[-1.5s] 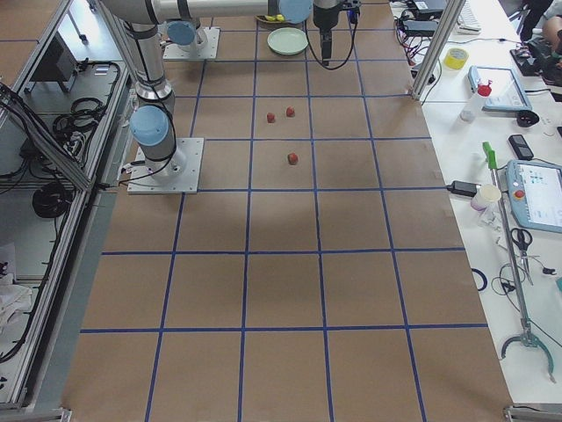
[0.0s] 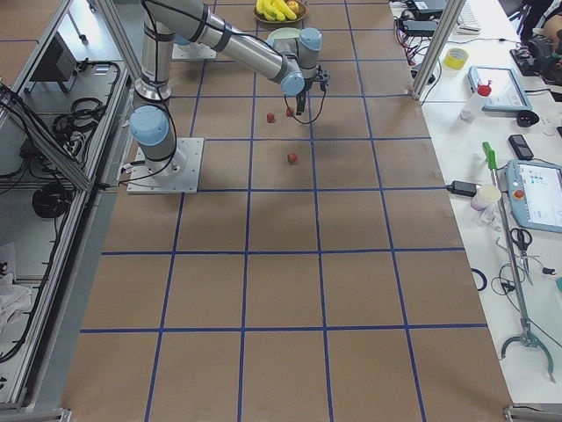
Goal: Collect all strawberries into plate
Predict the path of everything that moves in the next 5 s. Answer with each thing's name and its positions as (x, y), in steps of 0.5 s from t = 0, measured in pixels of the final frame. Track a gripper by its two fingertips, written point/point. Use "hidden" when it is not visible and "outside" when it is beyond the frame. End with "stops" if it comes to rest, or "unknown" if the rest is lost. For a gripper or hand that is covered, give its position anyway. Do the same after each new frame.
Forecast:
robot's left gripper: outside outside outside outside outside outside outside outside outside/(306, 1) (306, 5)/(308, 16) (303, 26)/(306, 36)
robot's right gripper: (298, 100)/(298, 115) (292, 104)/(292, 118) (289, 108)/(289, 118) (289, 104)/(289, 110) (290, 83)/(290, 89) (289, 70)/(288, 76) (288, 67)/(288, 78) (292, 63)/(293, 81) (292, 82)/(294, 99) (281, 102)/(285, 117) (275, 110)/(277, 123)

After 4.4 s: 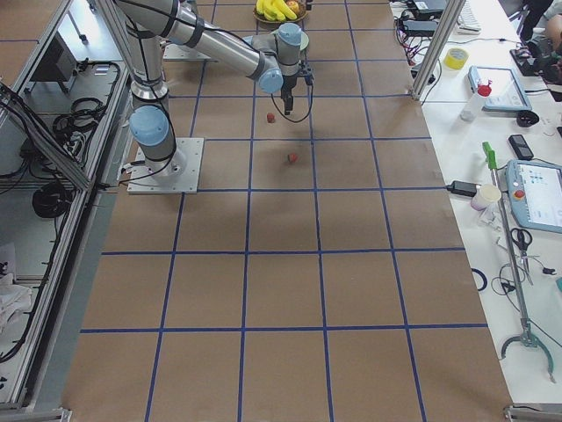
robot's left gripper: (306, 1)/(308, 12) (303, 21)/(306, 32) (301, 41)/(304, 52) (298, 54)/(301, 65) (290, 66)/(293, 77) (287, 71)/(289, 80) (287, 74)/(288, 80) (289, 72)/(290, 76) (299, 56)/(300, 60) (305, 39)/(305, 43) (301, 32)/(301, 35)
robot's right gripper: (283, 99)/(287, 114) (276, 109)/(279, 123) (272, 112)/(275, 124) (270, 114)/(272, 122) (273, 111)/(274, 117) (276, 91)/(277, 98) (282, 82)/(282, 89) (283, 81)/(284, 88) (286, 77)/(286, 84) (290, 70)/(290, 77) (291, 66)/(291, 84)

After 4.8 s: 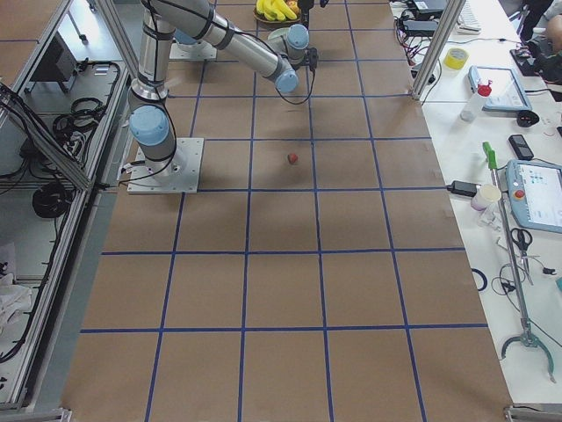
red strawberry: (292, 158) (292, 158) (292, 158) (292, 158) (292, 158) (292, 158) (292, 158) (292, 158) (294, 140) (297, 118) (299, 104)
robot's left gripper: (303, 33)/(304, 37) (296, 33)/(297, 37) (292, 35)/(293, 40) (291, 30)/(293, 39) (285, 47)/(289, 58) (277, 61)/(285, 73) (276, 70)/(286, 80) (278, 74)/(284, 80) (282, 73)/(285, 76) (296, 53)/(297, 56) (299, 35)/(300, 39)
robot's right gripper: (290, 69)/(290, 81) (292, 73)/(294, 90) (297, 89)/(300, 105) (300, 108)/(303, 123) (300, 127)/(303, 143) (295, 141)/(299, 158) (293, 150)/(296, 162) (294, 155)/(295, 160) (299, 148)/(300, 154) (299, 126)/(300, 132) (303, 91)/(303, 97)

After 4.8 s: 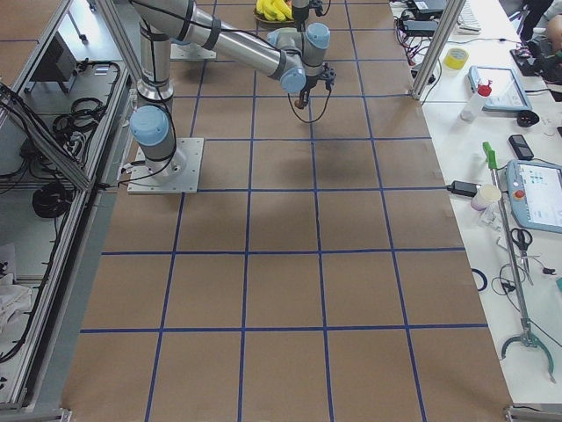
red strawberry: (299, 104) hidden hidden hidden hidden (293, 76) (293, 76) (293, 76) (293, 76) (293, 76) hidden
robot's left gripper: (299, 40)/(300, 44) (294, 33)/(294, 36) (288, 35)/(288, 38) (288, 27)/(289, 37) (289, 19)/(291, 29) (288, 28)/(290, 37) (293, 44)/(290, 53) (297, 58)/(291, 67) (294, 69)/(290, 78) (292, 76)/(291, 80) (296, 71)/(295, 75)
robot's right gripper: (301, 103)/(301, 109) (305, 76)/(304, 82) (300, 70)/(300, 76) (297, 63)/(297, 74) (305, 50)/(306, 67) (319, 49)/(322, 66) (333, 49)/(337, 68) (327, 50)/(329, 69) (320, 53)/(323, 72) stops

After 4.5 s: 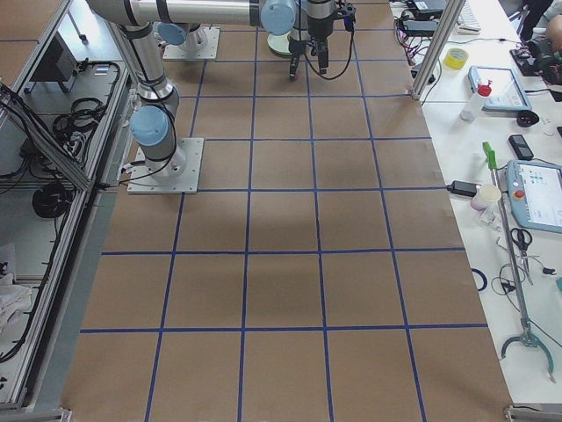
red strawberry: (293, 76) hidden hidden hidden hidden (286, 39) (284, 42) stops
robot's left gripper: (292, 76)/(291, 80) (297, 69)/(296, 73) (307, 39)/(306, 43) (300, 24)/(299, 27) (285, 34)/(284, 37) (285, 36)/(284, 41) (291, 23)/(290, 32) outside/(294, 9) outside outside outside

